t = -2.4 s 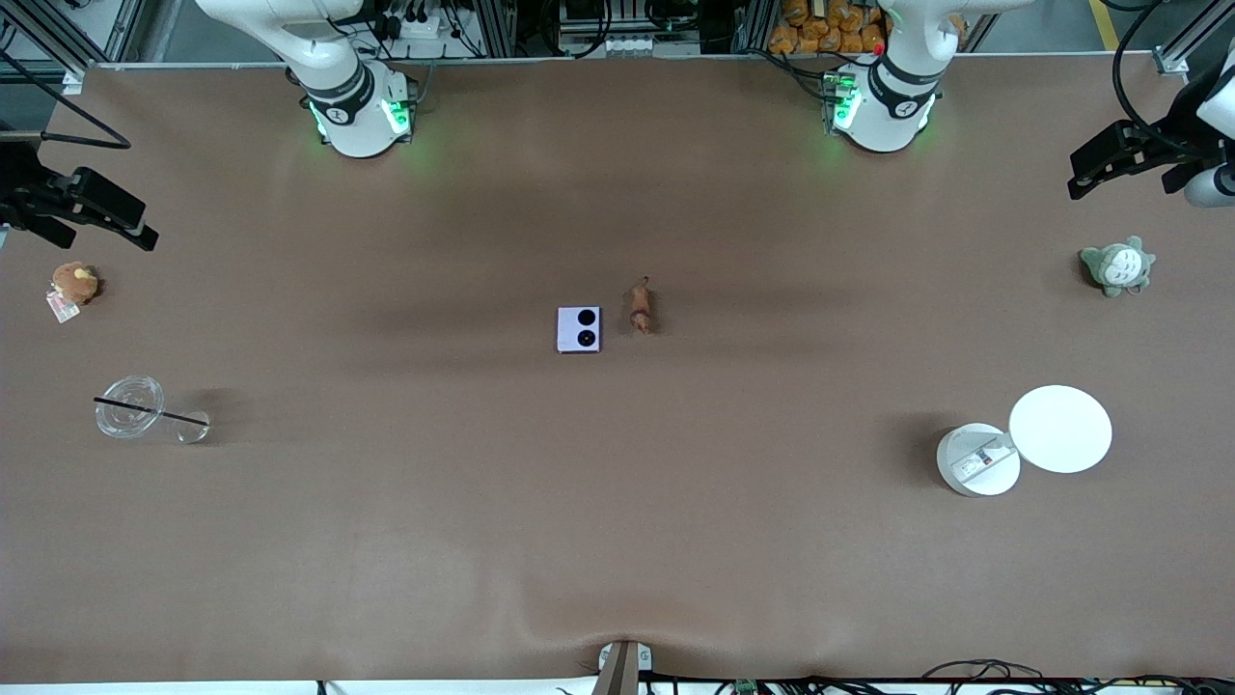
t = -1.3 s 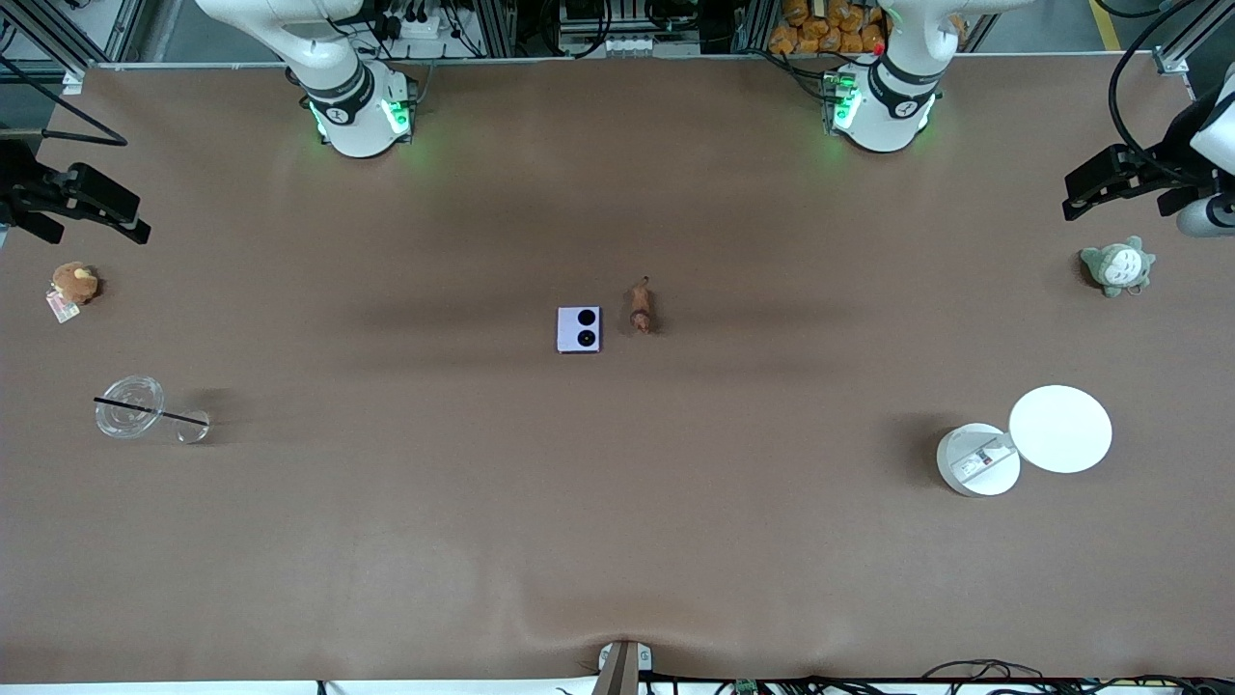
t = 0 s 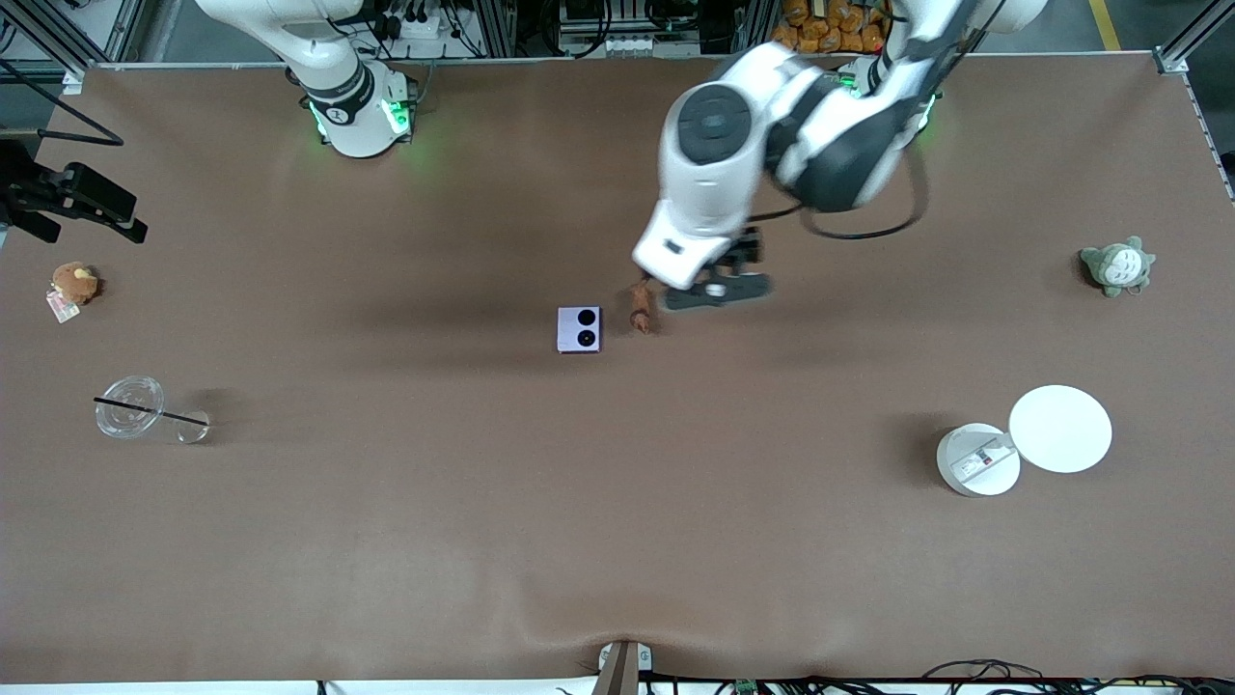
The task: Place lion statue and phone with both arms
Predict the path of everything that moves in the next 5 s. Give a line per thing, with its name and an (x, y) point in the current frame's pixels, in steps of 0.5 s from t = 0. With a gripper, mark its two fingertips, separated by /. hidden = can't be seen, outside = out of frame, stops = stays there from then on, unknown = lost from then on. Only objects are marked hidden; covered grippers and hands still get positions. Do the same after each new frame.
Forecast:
robot's left gripper: (668, 283)/(730, 272) (615, 303)/(668, 295) (611, 312)/(660, 303) (627, 314)/(662, 307) (641, 317)/(658, 314) (701, 338)/(720, 335) (782, 373)/(801, 371) (825, 386)/(845, 384) (881, 403)/(901, 401) (891, 434)/(910, 433) (904, 447)/(924, 447)
robot's right gripper: (61, 236)/(142, 236) (61, 236)/(142, 236) (61, 236)/(142, 236) (62, 236)/(142, 236) (62, 236)/(143, 236) (107, 252)/(186, 248) (234, 268)/(307, 252) (365, 316)/(428, 293) (479, 332)/(537, 320) (514, 348)/(567, 342) (540, 342)/(590, 338)

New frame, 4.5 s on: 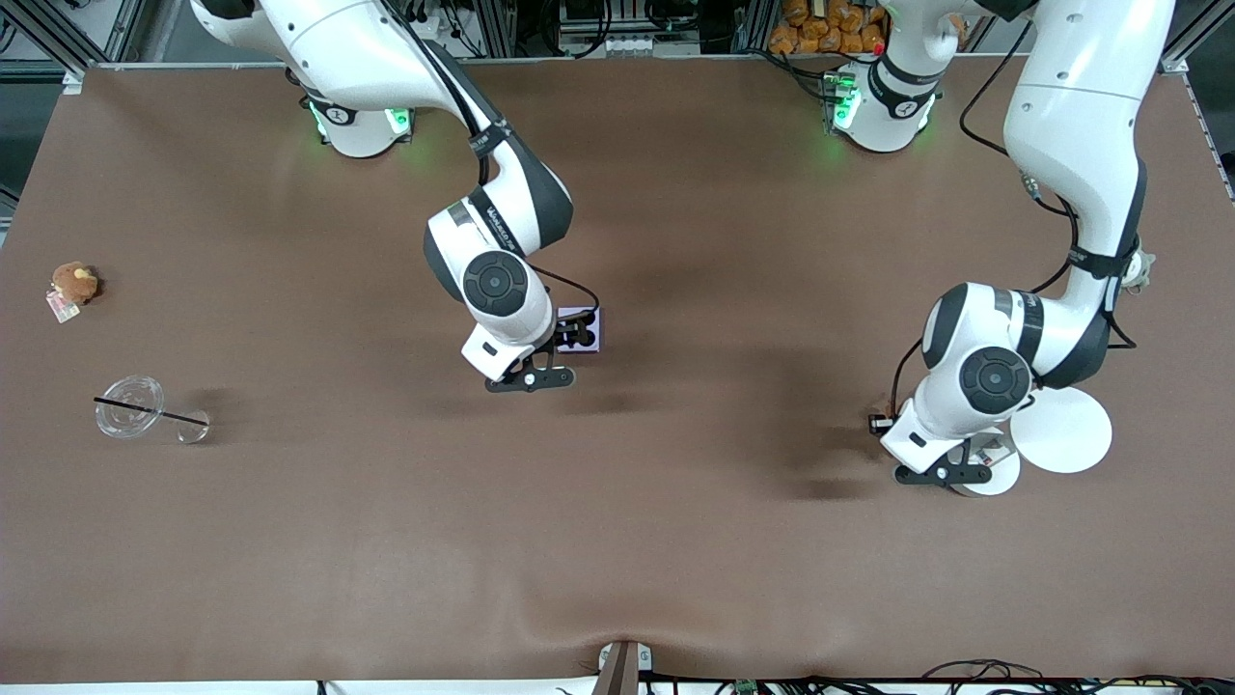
lavender folded phone: (579, 328) (579, 328) (579, 328) (579, 328) (579, 328) (579, 328) hidden hidden hidden (269, 425) (262, 426)
robot's left gripper: (892, 436)/(911, 435) (903, 447)/(924, 447) (885, 439)/(942, 442) (884, 369)/(950, 375) (844, 329)/(910, 337) (837, 329)/(904, 338) (898, 320)/(976, 323) (1031, 305)/(1118, 294) (1101, 263)/(1186, 253) (1112, 230)/(1193, 221) (1095, 225)/(1177, 218)
robot's right gripper: (516, 347)/(568, 342) (541, 342)/(590, 337) (552, 338)/(600, 332) (554, 333)/(601, 329) (557, 329)/(605, 325) (562, 329)/(603, 326) (523, 346)/(568, 348) (399, 414)/(447, 420) (284, 425)/(331, 428) (237, 424)/(282, 424) (234, 425)/(278, 423)

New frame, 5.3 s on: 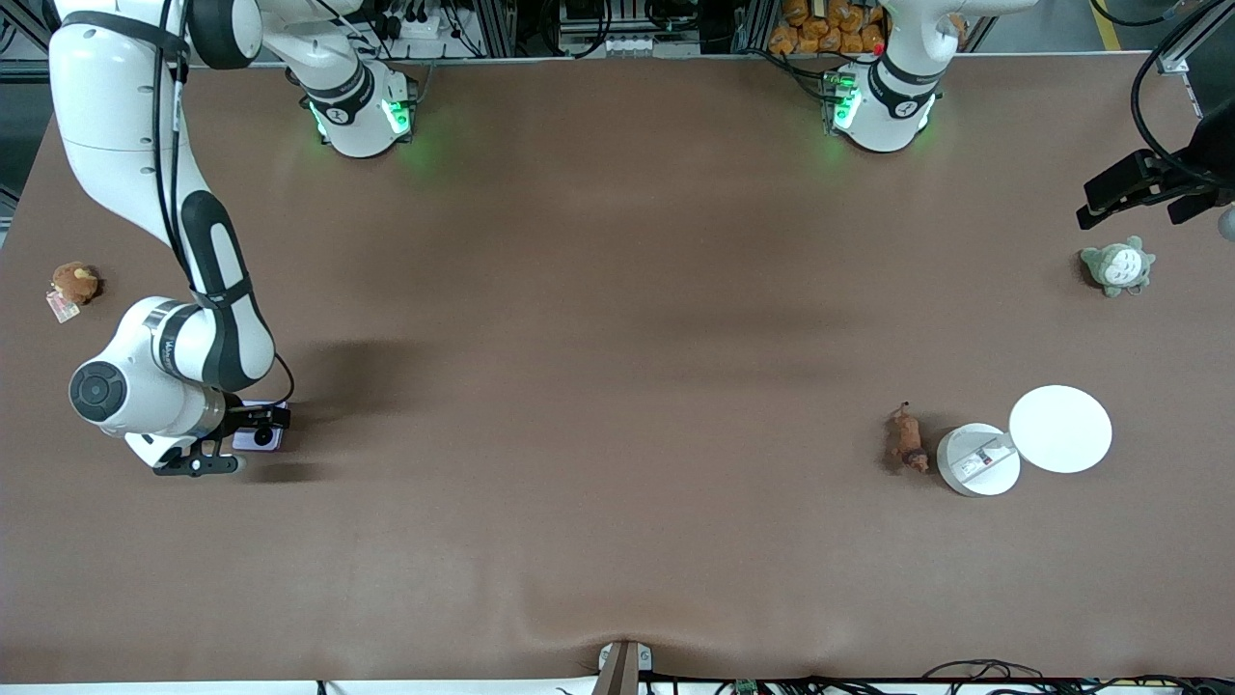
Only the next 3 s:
robot's left gripper: (1085, 225)/(1169, 218) (1081, 225)/(1166, 219) (1082, 226)/(1166, 219) (1074, 228)/(1157, 222) (1069, 225)/(1152, 219) (1072, 191)/(1158, 186) (1066, 174)/(1152, 168)
robot's right gripper: (238, 425)/(281, 423) (226, 431)/(278, 428) (183, 424)/(240, 417) (88, 381)/(156, 372) (22, 320)/(96, 311) (16, 232)/(90, 234) (60, 198)/(136, 202)

